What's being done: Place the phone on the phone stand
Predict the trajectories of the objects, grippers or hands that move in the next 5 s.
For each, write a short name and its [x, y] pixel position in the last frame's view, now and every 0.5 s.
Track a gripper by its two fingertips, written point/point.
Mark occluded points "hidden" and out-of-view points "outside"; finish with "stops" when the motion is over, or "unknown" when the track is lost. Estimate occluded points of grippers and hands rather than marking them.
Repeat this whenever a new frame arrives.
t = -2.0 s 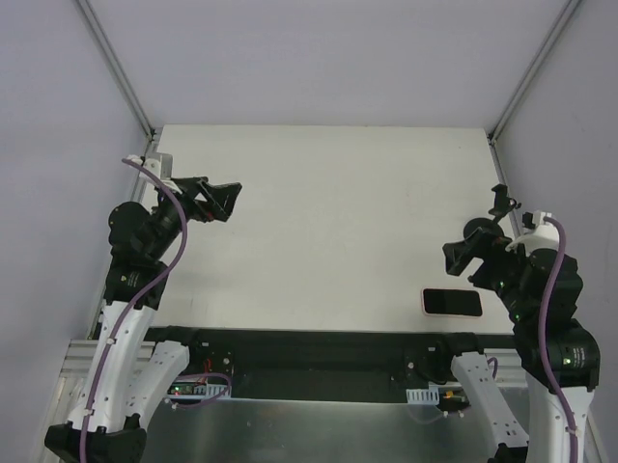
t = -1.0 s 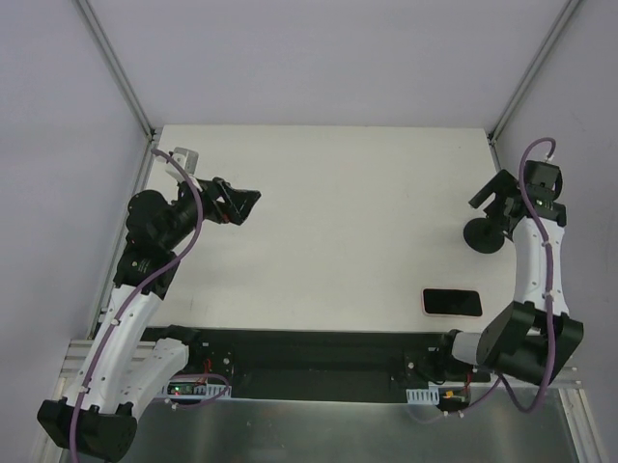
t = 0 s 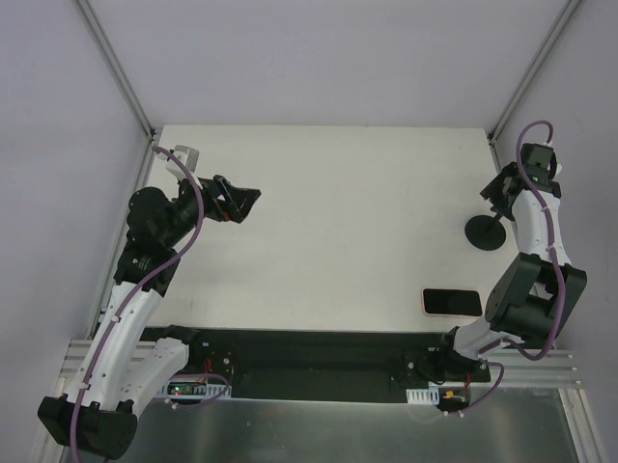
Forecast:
black phone stand with round base: [491, 220] [493, 221] [471, 219] [398, 226] [334, 252] [324, 261] [324, 261] [325, 261] [325, 260] [319, 256] [311, 254]
robot's left gripper: [230, 181]/[259, 189] [231, 181]/[260, 189] [232, 182]/[261, 189] [233, 182]/[261, 189] [237, 184]/[264, 191] [272, 193]/[292, 199] [305, 226]/[318, 229] [301, 226]/[316, 231] [299, 225]/[314, 230] [298, 223]/[314, 229] [295, 219]/[312, 227]
robot's right gripper: [488, 198]/[503, 211] [497, 204]/[504, 209] [472, 204]/[479, 208] [387, 212]/[395, 212] [329, 248]/[336, 244] [328, 259]/[354, 241] [315, 263]/[337, 262] [314, 241]/[324, 252] [320, 242]/[325, 249] [315, 238]/[320, 244] [309, 236]/[320, 246]

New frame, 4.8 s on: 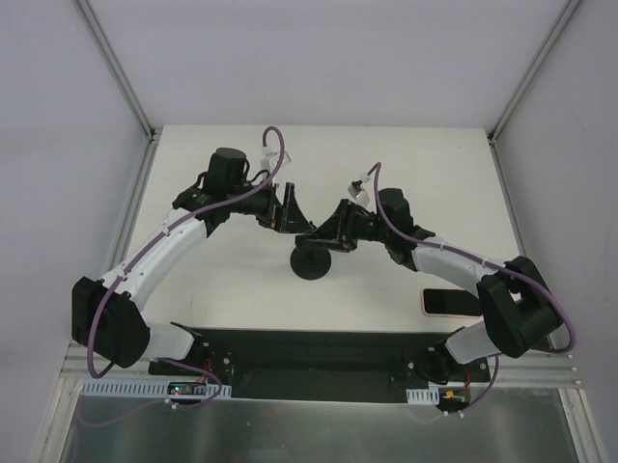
phone in pink case: [452, 302] [452, 302] [452, 302] [452, 302] [452, 302] [452, 302] [452, 302] [452, 302] [452, 302] [451, 291] [448, 281]
robot's right gripper: [308, 237]/[313, 242] [323, 243]/[339, 248] [320, 243]/[332, 253] [312, 231]/[315, 238] [311, 232]/[313, 238] [317, 229]/[321, 243] [360, 233]/[379, 248] [447, 280]/[460, 314] [453, 295]/[464, 328] [434, 284]/[453, 312] [417, 288]/[425, 293]

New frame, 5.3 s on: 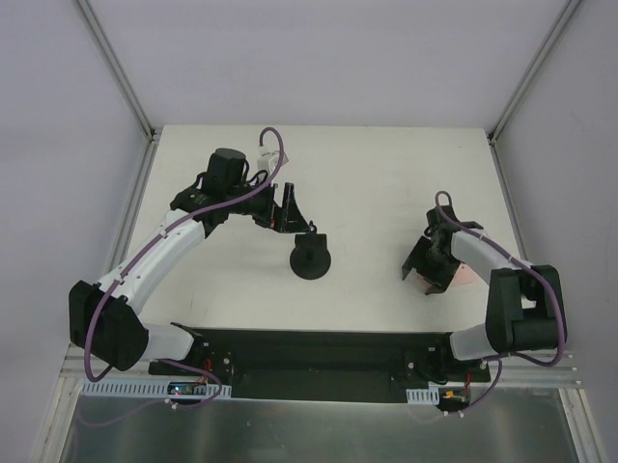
phone in pink case: [446, 276] [444, 272] [444, 272] [441, 271] [424, 260] [384, 260] [350, 277] [337, 296] [336, 275] [328, 262] [314, 265]
robot's left gripper: [292, 220]/[311, 227] [292, 219]/[311, 227] [292, 219]/[311, 227] [292, 219]/[311, 227] [292, 219]/[311, 227] [320, 229]/[322, 248] [337, 229]/[321, 265] [350, 265]/[330, 290] [338, 272]/[336, 276] [324, 229]/[325, 232] [317, 250]/[317, 253]
robot's right gripper: [405, 278]/[427, 292] [433, 257]/[456, 282] [435, 257]/[451, 285] [439, 265]/[448, 284] [411, 252]/[431, 267] [363, 246]/[375, 236] [345, 290]/[341, 269] [339, 306]/[330, 282] [330, 299]/[329, 269] [325, 277]/[332, 266] [312, 287]/[312, 285]

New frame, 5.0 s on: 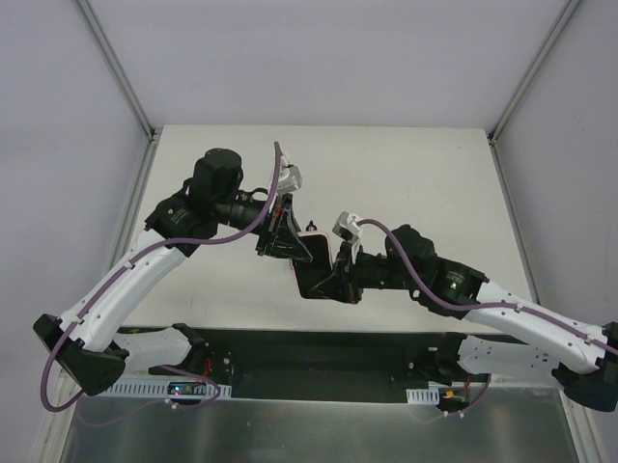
black phone stand with round base: [311, 254] [311, 254] [311, 254] [311, 254] [311, 254] [311, 254] [311, 254] [310, 255] [307, 263] [305, 270] [305, 271]
phone in pink case: [313, 265] [323, 261] [318, 250] [297, 232] [275, 215] [274, 215] [278, 218] [283, 225] [302, 251] [325, 258] [330, 254]
robot's left gripper: [316, 251]/[316, 254] [329, 239]/[328, 243] [331, 247]/[330, 249] [300, 216]/[302, 218] [276, 203]/[279, 205] [276, 203]/[279, 205] [281, 206]/[284, 208] [285, 210]/[288, 212] [307, 246]/[308, 250] [336, 249]/[335, 252] [340, 247]/[339, 251]
robot's right gripper: [311, 288]/[312, 286] [319, 284]/[320, 281] [312, 277]/[313, 275] [330, 271]/[361, 258] [315, 258]/[333, 252] [317, 251]/[332, 247] [321, 245]/[333, 240] [328, 238]/[329, 238] [326, 244]/[327, 244] [325, 249]/[325, 248] [325, 250]/[325, 249]

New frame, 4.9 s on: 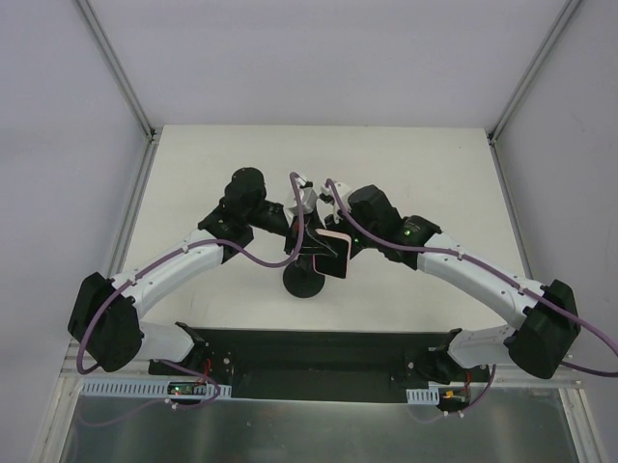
black phone stand with round base: [305, 271] [305, 271] [303, 272] [308, 260] [311, 266] [307, 266] [304, 266] [309, 276] [311, 282] stops
phone in pink case: [331, 254] [327, 258] [324, 255] [314, 247] [309, 235] [307, 240] [305, 249] [310, 262] stops
robot's left gripper: [340, 247]/[339, 251] [336, 253]/[334, 256] [332, 249]/[331, 253] [314, 237]/[315, 241] [305, 226]/[308, 228] [285, 204]/[288, 206] [301, 226]/[304, 229] [320, 261]/[320, 265] [318, 263]/[318, 267] [316, 262]/[316, 266] [315, 241]/[320, 265]
robot's right gripper: [325, 250]/[325, 249] [324, 251]/[324, 250] [323, 251]/[324, 251] [322, 241]/[323, 240] [330, 243]/[331, 243] [313, 250]/[314, 250] [348, 250]/[364, 242] [321, 284]/[331, 265] [314, 278]/[316, 273] [313, 278]/[322, 272] [310, 272]/[340, 252]

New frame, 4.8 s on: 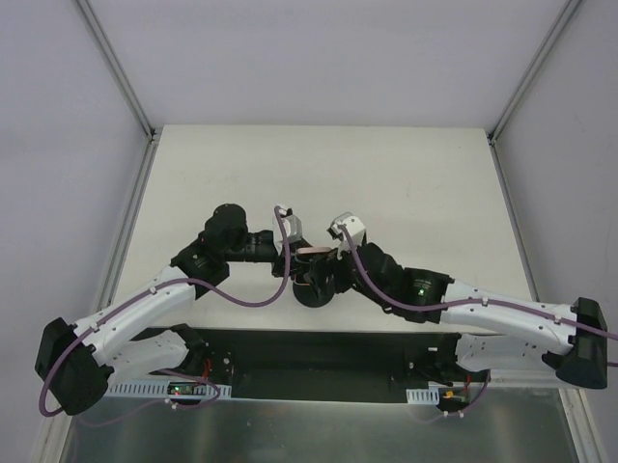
robot's left gripper: [319, 251]/[320, 263] [289, 214]/[304, 247] [237, 188]/[269, 205] [235, 187]/[267, 202] [234, 189]/[266, 203] [228, 187]/[260, 199] [226, 187]/[258, 197] [231, 190]/[262, 200] stops
robot's right gripper: [306, 275]/[335, 257] [312, 282]/[343, 263] [294, 274]/[331, 263] [284, 267]/[324, 264] [283, 260]/[325, 260] [295, 251]/[329, 254] [297, 252]/[330, 253] [327, 236]/[360, 239] [478, 232]/[501, 259] [534, 265]/[554, 296] [556, 258]/[569, 291]

